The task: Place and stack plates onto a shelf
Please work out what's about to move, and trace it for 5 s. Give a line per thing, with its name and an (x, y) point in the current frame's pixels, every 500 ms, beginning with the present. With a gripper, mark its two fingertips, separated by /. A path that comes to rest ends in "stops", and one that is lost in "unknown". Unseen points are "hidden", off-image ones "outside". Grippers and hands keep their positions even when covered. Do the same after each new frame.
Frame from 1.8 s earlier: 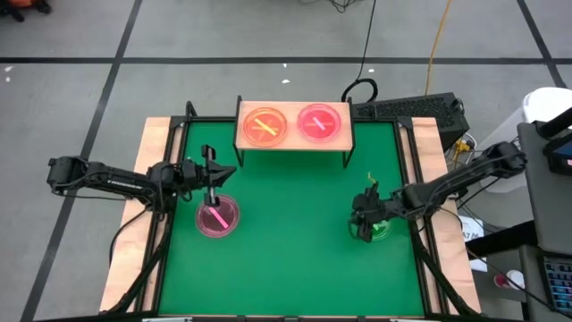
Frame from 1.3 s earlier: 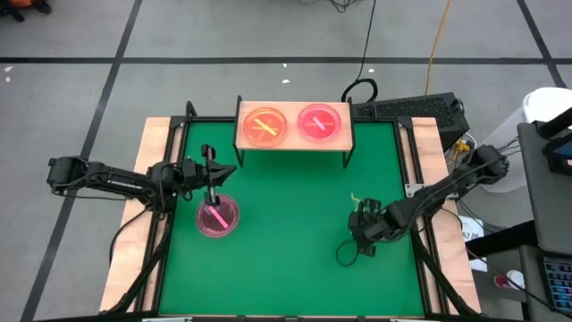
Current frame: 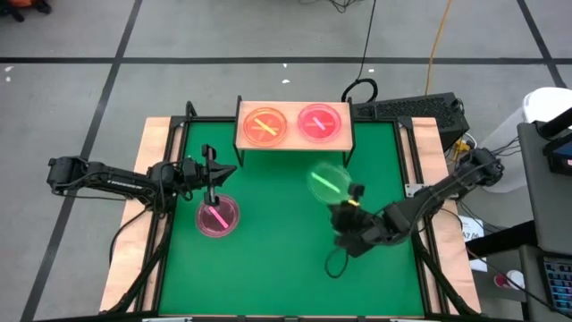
translucent green plate: (329, 183) (324, 158) (320, 133) (318, 123) stops
robot's left gripper: (236, 168)/(236, 168) (235, 168)/(235, 168) (235, 168)/(235, 168) (236, 169)/(236, 169) (254, 185)/(254, 186) (245, 205)/(245, 207) (233, 225)/(233, 229) (223, 233)/(223, 238) (222, 232)/(223, 237) (218, 226)/(219, 230) (217, 224)/(218, 229)
robot's right gripper: (327, 203)/(327, 203) (316, 133)/(316, 133) (311, 134)/(311, 133) (309, 141)/(312, 134) (327, 185)/(330, 177) (332, 216)/(334, 208) (330, 219)/(332, 210) (330, 219)/(332, 210) (329, 221)/(330, 212) (336, 227)/(336, 218) (367, 210)/(367, 201)

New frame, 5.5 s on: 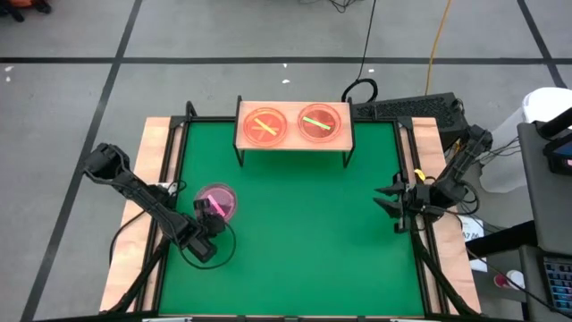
translucent pink plate: (215, 204) (238, 199) (275, 172) (305, 134) (322, 114) (322, 107) (322, 112) (321, 117) stops
robot's left gripper: (218, 223)/(219, 226) (231, 225)/(231, 225) (265, 197)/(265, 197) (293, 141)/(293, 141) (311, 135)/(311, 135) (313, 127)/(313, 128) (317, 131)/(317, 132) (315, 133)/(315, 134) (314, 129)/(314, 134) (273, 111)/(273, 118) (236, 135)/(236, 135)

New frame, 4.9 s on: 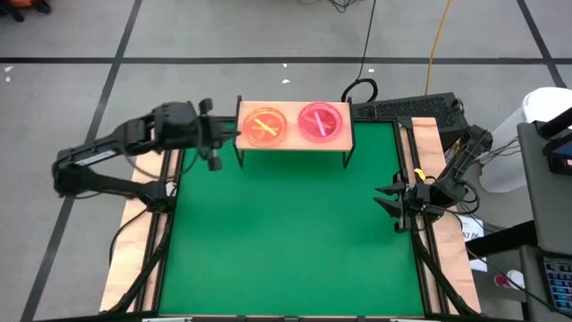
robot's left gripper: (241, 132)/(241, 132) (223, 150)/(223, 150) (224, 166)/(224, 166) (224, 172)/(224, 172) (204, 172)/(204, 172) (205, 176)/(205, 176) (218, 192)/(218, 192) stops
robot's right gripper: (376, 199)/(375, 191) (376, 199)/(375, 192) (384, 230)/(381, 221) (360, 207)/(359, 199) (359, 199)/(358, 190) (367, 194)/(366, 186) (367, 205)/(365, 196) stops

